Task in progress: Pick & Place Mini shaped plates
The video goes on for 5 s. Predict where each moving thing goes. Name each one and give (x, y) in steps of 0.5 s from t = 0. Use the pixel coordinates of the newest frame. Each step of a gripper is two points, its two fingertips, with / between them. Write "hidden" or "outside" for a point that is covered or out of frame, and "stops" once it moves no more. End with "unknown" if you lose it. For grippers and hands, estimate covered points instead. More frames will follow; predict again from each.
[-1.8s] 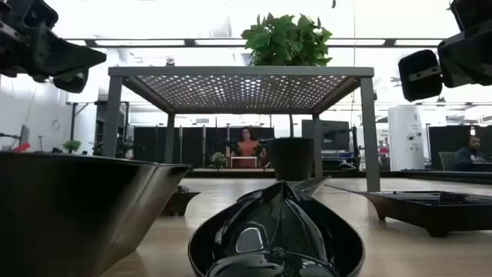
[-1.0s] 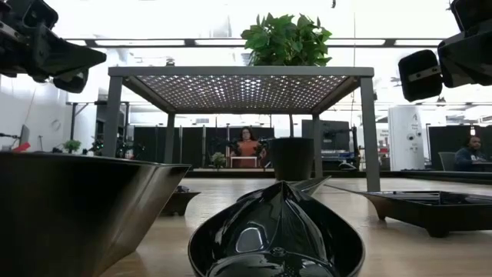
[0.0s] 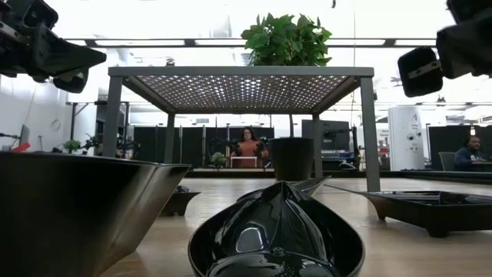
robot's right gripper: (440, 31)/(440, 31) outside outside outside outside outside outside outside outside outside outside

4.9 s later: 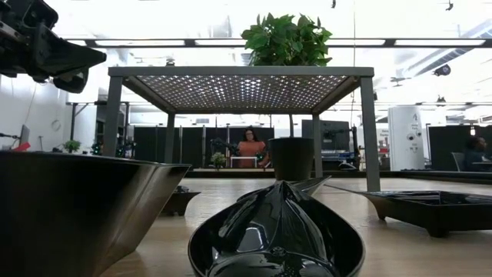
black square mini bowl: hidden hidden (403, 6) (360, 18) (292, 38) (285, 61) (290, 62) (295, 70) (294, 83) stops
robot's right gripper: outside outside outside outside (294, 34)/(294, 34) (282, 61)/(282, 61) (282, 50)/(282, 50) (297, 70)/(297, 70) (299, 75)/(298, 74) (301, 50)/(298, 49) outside

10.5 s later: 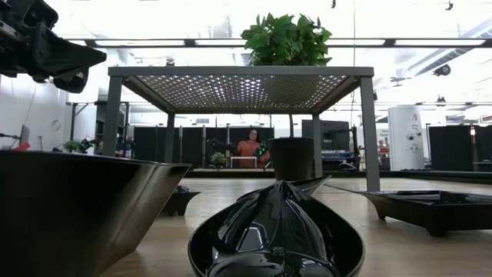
black glossy mini bowl: hidden hidden hidden hidden (301, 8) (296, 29) (292, 52) hidden hidden hidden hidden
robot's right gripper: outside outside outside outside outside (313, 8)/(313, 8) (301, 49)/(301, 49) (297, 54)/(297, 54) (299, 56)/(295, 53) (318, 17)/(313, 16) outside

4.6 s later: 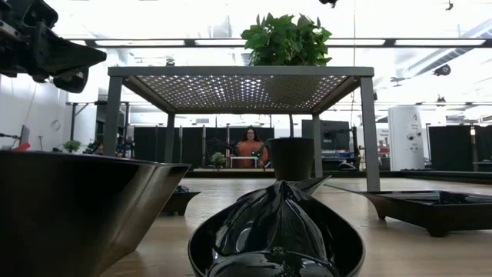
robot's right gripper: (326, 3)/(320, 3) outside outside outside outside (481, 17)/(465, 29) outside outside outside outside outside

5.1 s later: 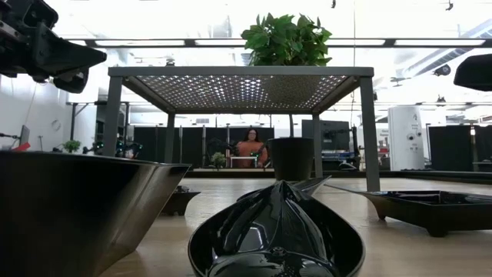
black teardrop mini plate: hidden hidden (487, 158) (469, 59) (388, 18) (330, 23) (301, 48) (295, 57) (293, 63) hidden hidden
robot's right gripper: outside outside outside outside outside (312, 34)/(312, 34) (293, 51)/(293, 51) (290, 58)/(290, 58) (291, 70)/(291, 70) (289, 69)/(286, 67) (283, 39)/(279, 38)

